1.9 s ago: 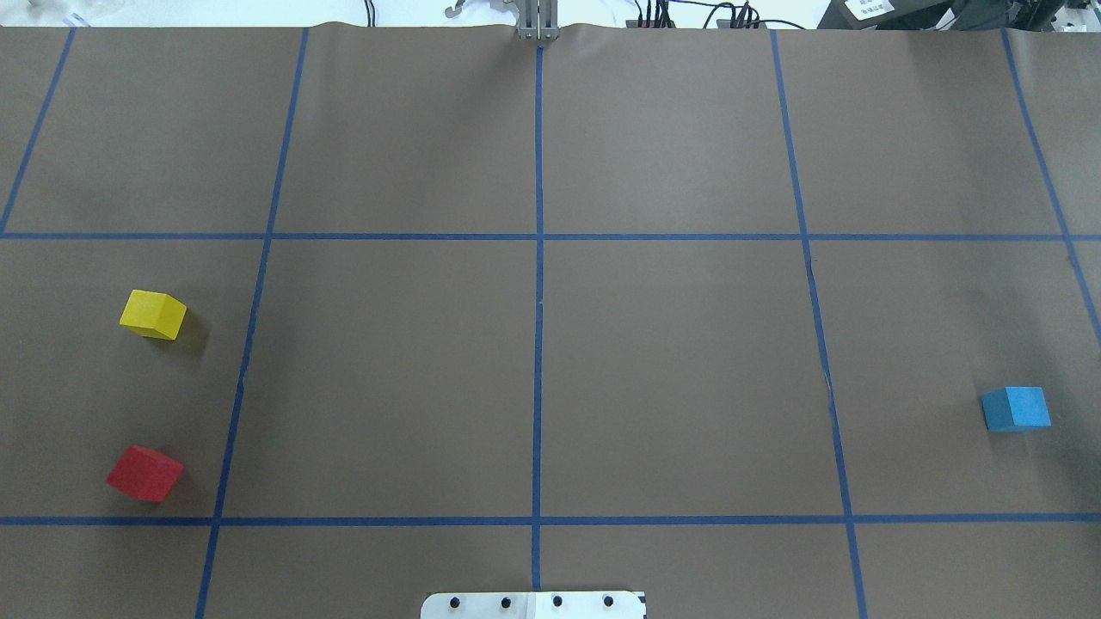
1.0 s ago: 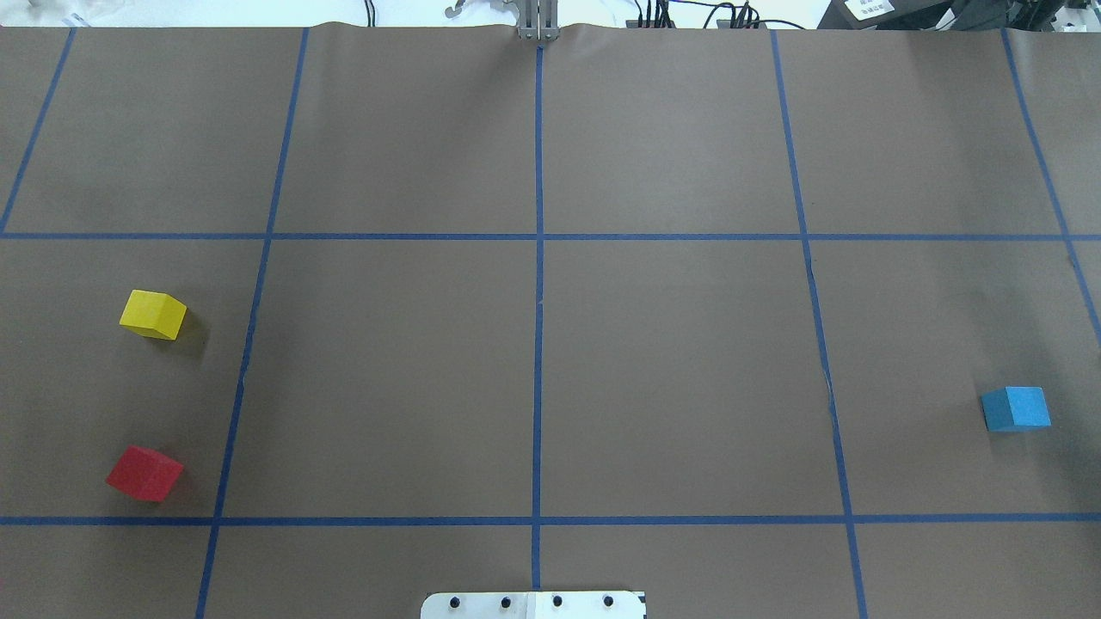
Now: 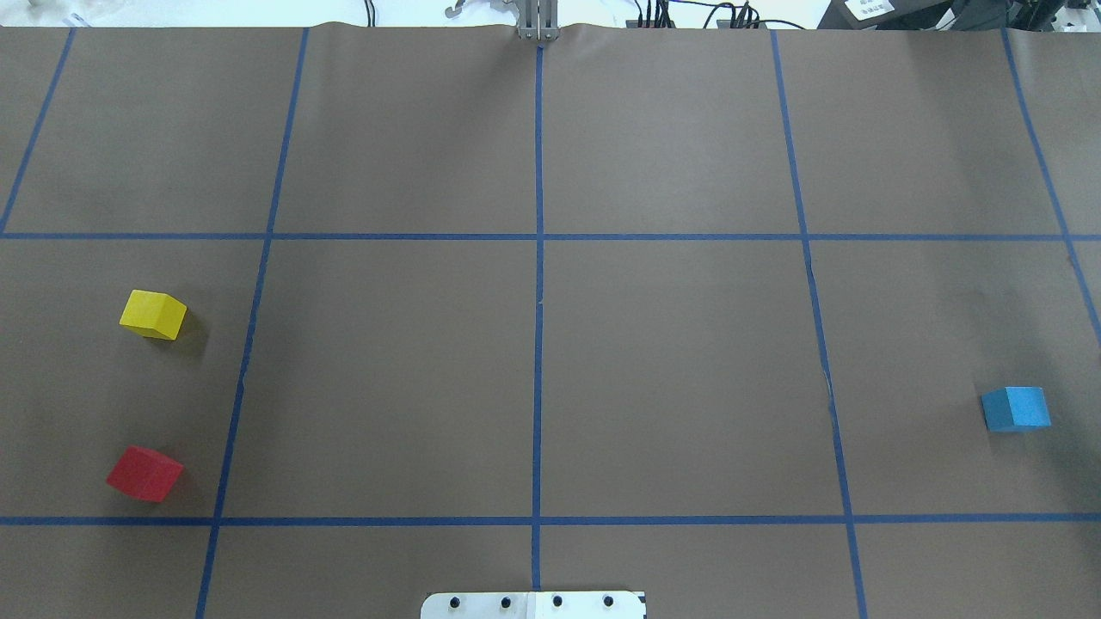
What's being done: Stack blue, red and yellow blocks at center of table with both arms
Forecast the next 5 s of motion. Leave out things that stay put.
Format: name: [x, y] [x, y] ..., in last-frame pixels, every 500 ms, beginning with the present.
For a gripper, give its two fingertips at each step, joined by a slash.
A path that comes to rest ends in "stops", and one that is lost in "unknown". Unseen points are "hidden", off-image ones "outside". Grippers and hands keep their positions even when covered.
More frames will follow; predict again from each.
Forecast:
blue block: [1015, 409] [1015, 409] [1015, 409] [1015, 409] [1015, 409] [1015, 409] [1015, 409] [1012, 404] [917, 331] [733, 262] [599, 257]
robot's right gripper: outside [1079, 284]/outside [1045, 326]/outside [1010, 367]/[1071, 360] [1004, 392]/[1066, 386] [993, 405]/[1056, 398] [988, 415]/[1047, 407] [992, 418]/[1026, 413] [901, 342]/[934, 339] [717, 273]/[753, 271] [574, 268]/[609, 266]

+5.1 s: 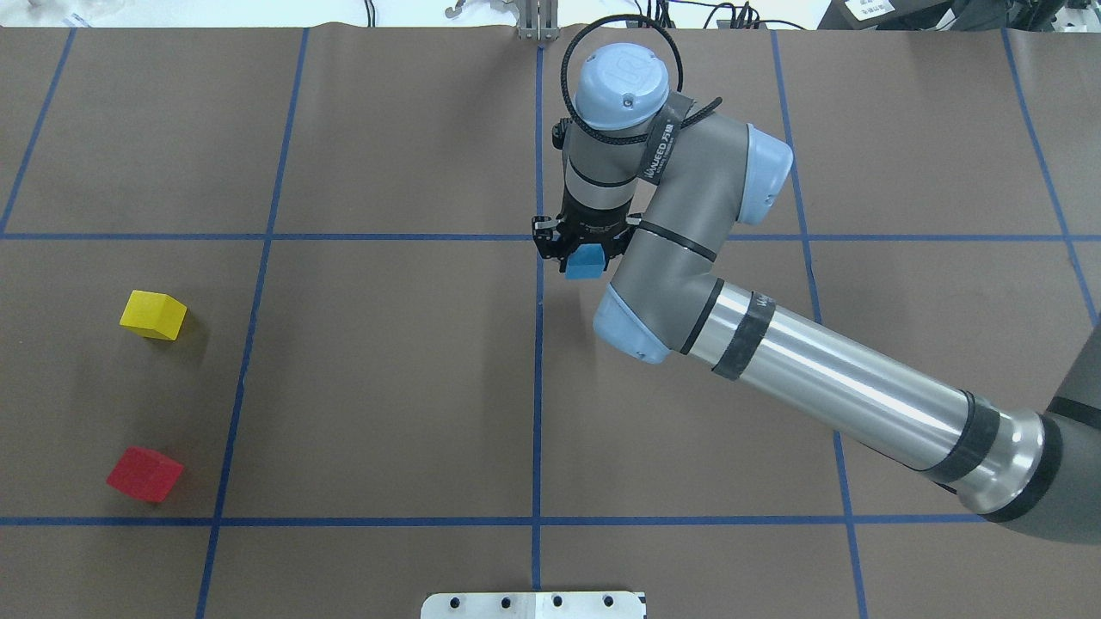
blue block: [585, 256] [564, 256] [552, 267] [549, 275] [546, 279] stops
robot's left gripper: outside outside outside outside outside outside outside outside [36, 309]/[110, 309] [90, 406]/[157, 424] [82, 451]/[142, 476]
robot's right gripper: [568, 268]/[604, 266] [540, 269]/[574, 269] [537, 279]/[570, 280] [534, 290]/[567, 289] [530, 290]/[564, 289] [527, 291]/[560, 291] [522, 294]/[560, 294] [507, 274]/[569, 277] [644, 273]/[709, 277] [740, 275]/[806, 277] [758, 275]/[824, 278]

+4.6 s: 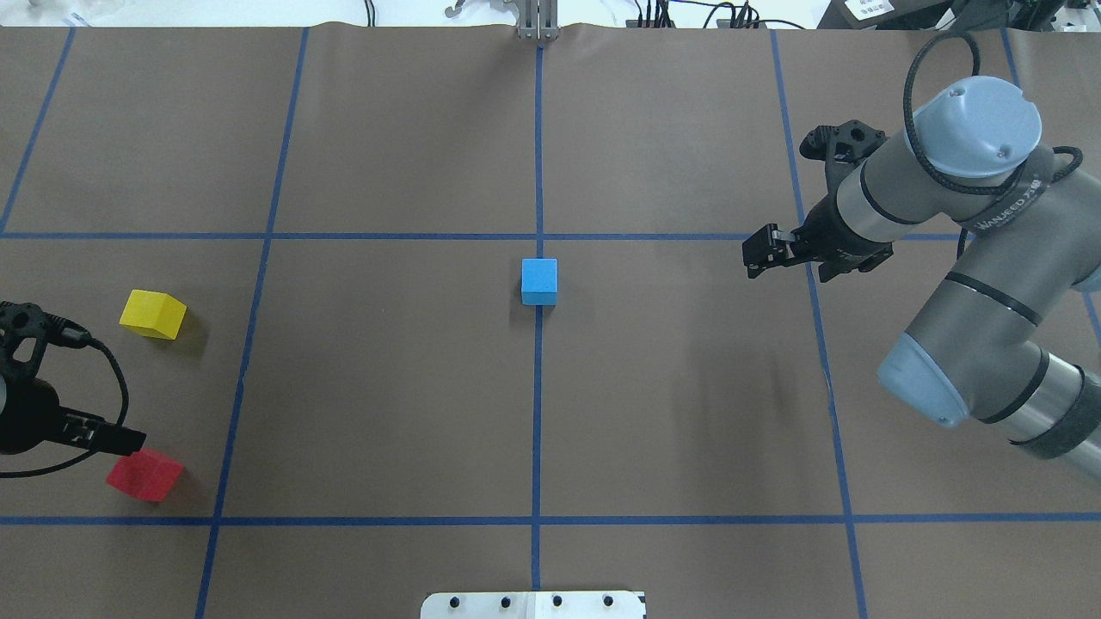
red block: [146, 473] [146, 473] [146, 473] [147, 473] [151, 473] [161, 468] [245, 414] [414, 345] [529, 281] [555, 252] [551, 251]
robot's left gripper: [78, 420]/[143, 441] [92, 458]/[151, 484] [112, 465]/[169, 494] [118, 469]/[174, 499] [131, 469]/[182, 496] [149, 470]/[181, 486] [274, 398]/[313, 408] [444, 333]/[487, 337] [528, 279]/[568, 281] [536, 257]/[575, 259] [533, 256]/[570, 258]
robot's right gripper: [751, 273]/[816, 276] [758, 276]/[823, 279] [759, 277]/[824, 278] [758, 276]/[823, 278] [757, 278]/[822, 280] [757, 279]/[822, 280] [770, 277]/[834, 280] [835, 260]/[902, 261] [908, 248]/[976, 251] [916, 250]/[985, 253] [916, 250]/[985, 254]

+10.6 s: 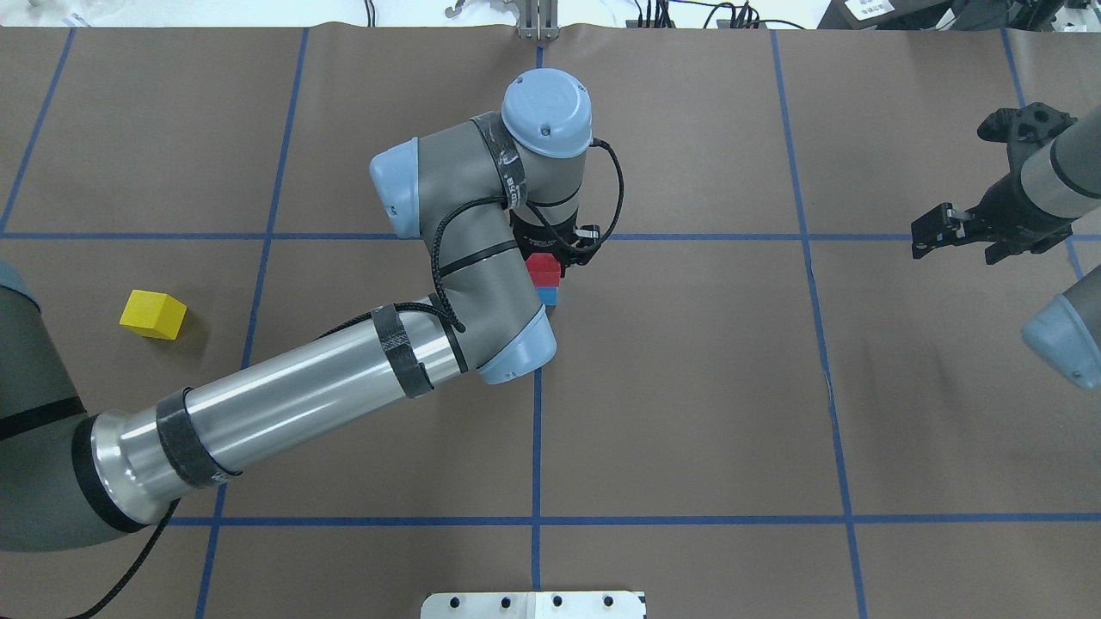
robot's left gripper: [524, 273]/[560, 274] [524, 274]/[561, 275] [524, 274]/[561, 275] [522, 275]/[558, 276] [511, 274]/[566, 276] [513, 260]/[579, 261] [371, 263]/[439, 271] [169, 273]/[231, 295] [114, 275]/[173, 299] [123, 287]/[179, 307] [125, 299]/[183, 311]

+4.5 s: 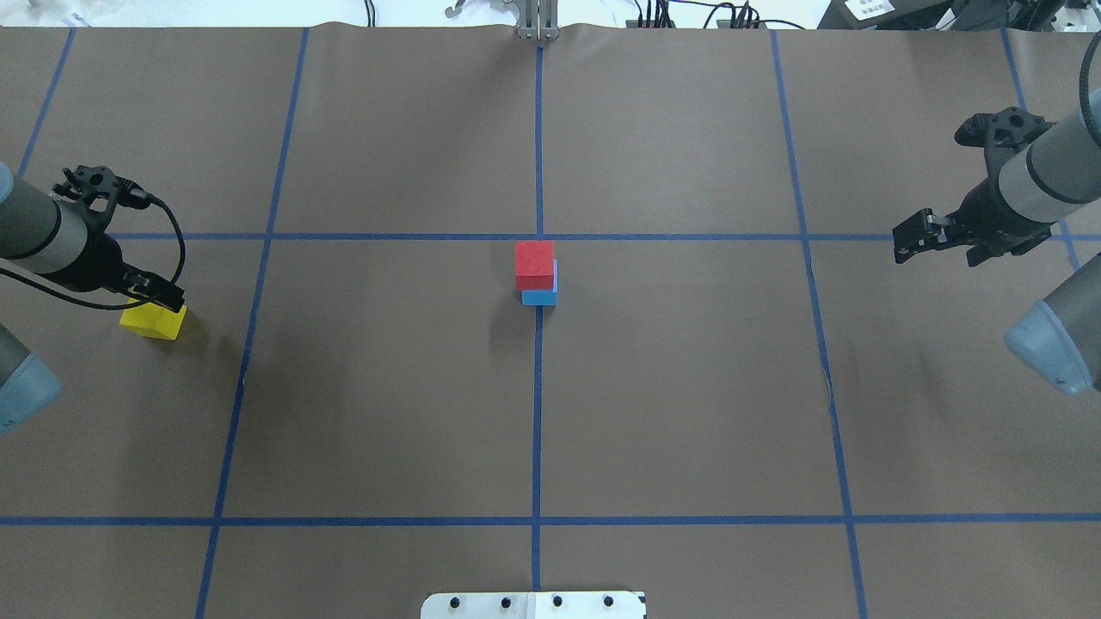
yellow block: [153, 315] [153, 315] [153, 315] [161, 313] [215, 300] [382, 259] [475, 239] [539, 228] [540, 236] stops
robot's left gripper: [123, 288]/[179, 307] [125, 299]/[183, 311] [123, 303]/[182, 313] [137, 311]/[180, 318] [193, 292]/[227, 297] [364, 254]/[406, 255] [504, 228]/[546, 230] [518, 230]/[559, 231] [519, 238]/[559, 239] stops

